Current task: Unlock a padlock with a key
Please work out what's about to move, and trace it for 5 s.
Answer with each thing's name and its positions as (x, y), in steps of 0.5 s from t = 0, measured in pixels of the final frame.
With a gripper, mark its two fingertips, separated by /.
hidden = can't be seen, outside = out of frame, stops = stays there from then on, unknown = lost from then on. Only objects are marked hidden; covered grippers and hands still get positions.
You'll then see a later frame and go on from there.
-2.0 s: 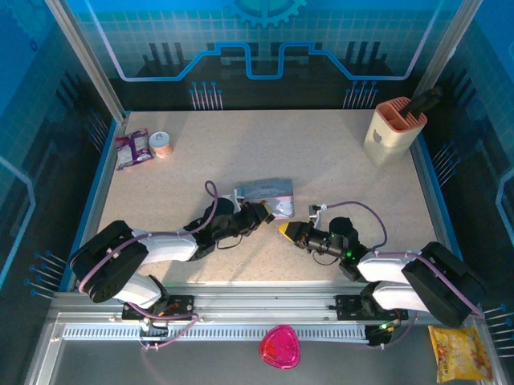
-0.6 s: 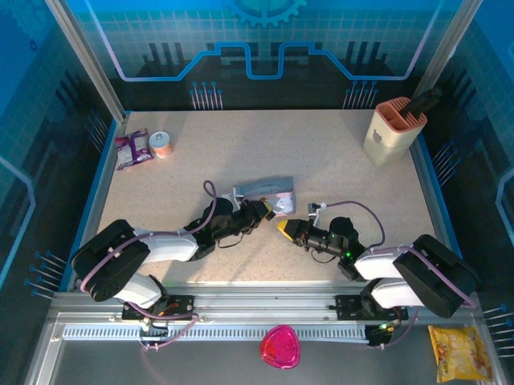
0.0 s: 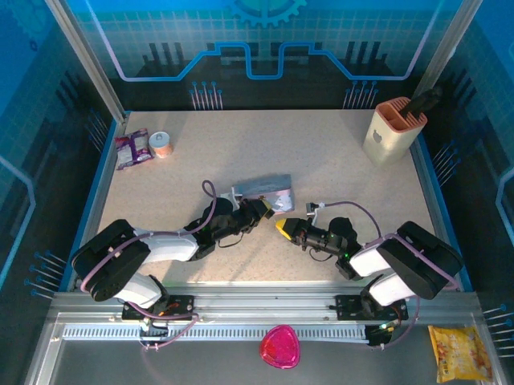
blue and pink tin box: (263, 197) (264, 197) (264, 197) (265, 197) (266, 198) (267, 198) (272, 198) (275, 200) (272, 204) (268, 209) (268, 210)
small black padlock: (267, 212) (268, 212) (269, 212) (270, 213) (271, 214) (272, 214) (276, 216) (278, 221) (271, 229) (264, 238) (263, 237)
small silver key: (274, 221) (275, 221) (275, 221) (276, 221) (279, 220) (274, 224) (278, 224) (283, 224) (281, 233) (278, 242) (276, 240)
robot's left gripper: (268, 205)/(269, 204) (268, 206)/(269, 204) (269, 206)/(270, 204) (270, 207)/(271, 206) (271, 209)/(272, 207) (270, 209)/(271, 207) (279, 208)/(280, 207) (278, 215)/(279, 214) (267, 220)/(269, 219) (258, 230)/(266, 229) (254, 224)/(264, 225)
robot's right gripper: (278, 223)/(278, 223) (279, 222)/(279, 223) (278, 222)/(278, 222) (280, 222)/(280, 223) (285, 221)/(285, 221) (277, 225)/(277, 225) (281, 223)/(281, 223) (289, 220)/(289, 220) (287, 226)/(287, 226) (280, 247)/(281, 247) (280, 244)/(280, 244)

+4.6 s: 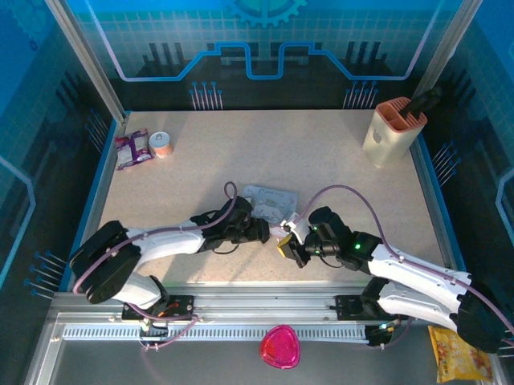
small silver key: (278, 240) (276, 240) (274, 239) (273, 237) (270, 232) (267, 228) (265, 226) (263, 223) (261, 219) (262, 219) (268, 219)
robot's left gripper: (257, 228)/(266, 227) (260, 226)/(269, 227) (269, 231)/(275, 233) (275, 230)/(275, 230) (270, 221)/(270, 221) (265, 218)/(265, 218) (260, 215)/(260, 215) (261, 210)/(261, 210) (259, 206)/(259, 206) (258, 204)/(258, 204) (252, 210)/(258, 207)
robot's right gripper: (280, 245)/(281, 245) (278, 244)/(279, 243) (275, 245)/(276, 244) (275, 243)/(276, 243) (274, 235)/(274, 235) (271, 230)/(273, 229) (269, 228)/(271, 226) (266, 222)/(267, 221) (265, 220)/(265, 220) (264, 220)/(264, 220) (272, 219)/(272, 219)

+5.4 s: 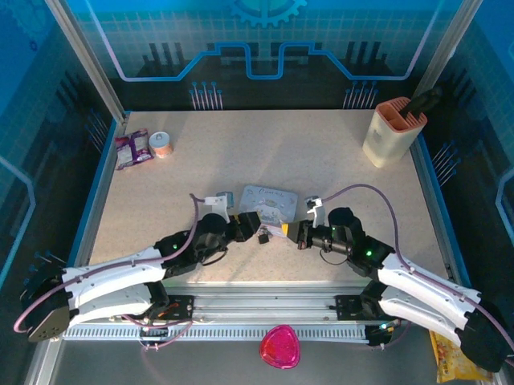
small black padlock: (263, 237) (263, 237) hidden hidden hidden hidden hidden hidden hidden (271, 225) (272, 225)
small silver key: (280, 223) (283, 236) (285, 238) (286, 236) (287, 237) (286, 238) (286, 240) (283, 238) (279, 237) stops
robot's left gripper: (242, 213)/(255, 212) (247, 236)/(261, 239) (253, 234)/(268, 237) (256, 228)/(268, 229) (253, 228)/(266, 229) (257, 228)/(264, 229) (262, 227)/(269, 227) (264, 221)/(271, 219) stops
robot's right gripper: (285, 225)/(286, 225) (289, 242)/(289, 242) (290, 241)/(291, 241) (291, 240)/(292, 239) (293, 239)/(293, 238) (294, 237)/(294, 237) (291, 244)/(291, 244) (284, 246)/(285, 246) (281, 238)/(281, 238) stops

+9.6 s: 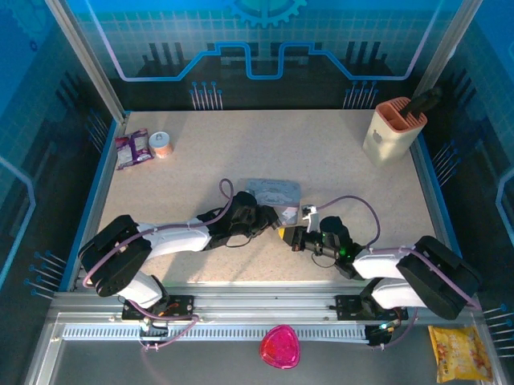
small black padlock: (275, 223) (273, 224) (270, 225) (269, 226) (268, 228) (266, 229) (262, 229) (260, 230) stops
small silver key: (278, 228) (276, 228) (274, 229) (272, 232) (271, 234) (270, 236) hidden (263, 241) stops
robot's left gripper: (271, 218)/(276, 214) (269, 218)/(274, 214) (264, 226)/(274, 220) (264, 224)/(270, 219) (266, 223)/(267, 221) (261, 223)/(263, 222) (260, 224)/(261, 223) (256, 226)/(257, 225) stops
robot's right gripper: (282, 229)/(282, 229) (279, 229)/(279, 229) (277, 228)/(277, 228) (273, 233)/(274, 234) (273, 233)/(274, 235) (276, 237)/(279, 240) (267, 231)/(272, 231) (267, 244)/(275, 239) (260, 242)/(266, 237) (262, 239)/(263, 239) (263, 242)/(263, 242)

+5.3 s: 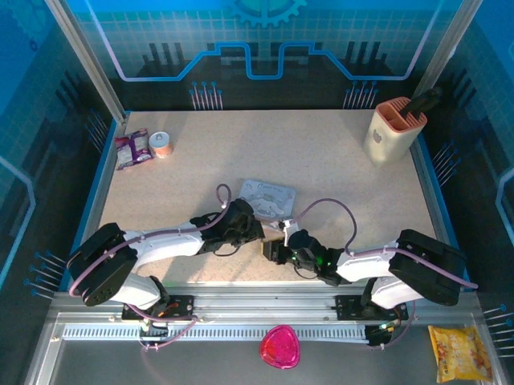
small silver key: (262, 241) (256, 243) (251, 246) (251, 242) (252, 236) (252, 233) (252, 233) (253, 233) (253, 233) (255, 233) (259, 235)
robot's left gripper: (256, 228)/(258, 227) (253, 231)/(256, 231) (238, 228)/(255, 229) (219, 200)/(240, 198) (228, 199)/(248, 197) (231, 201)/(250, 197) stops
robot's right gripper: (265, 242)/(271, 241) (272, 237)/(280, 236) (274, 235)/(282, 235) (268, 235)/(276, 235) (273, 217)/(284, 220) (265, 226)/(274, 228) (261, 223)/(269, 225) (256, 220)/(263, 221) (259, 219)/(262, 220) (265, 221)/(267, 222) (268, 221)/(270, 222)

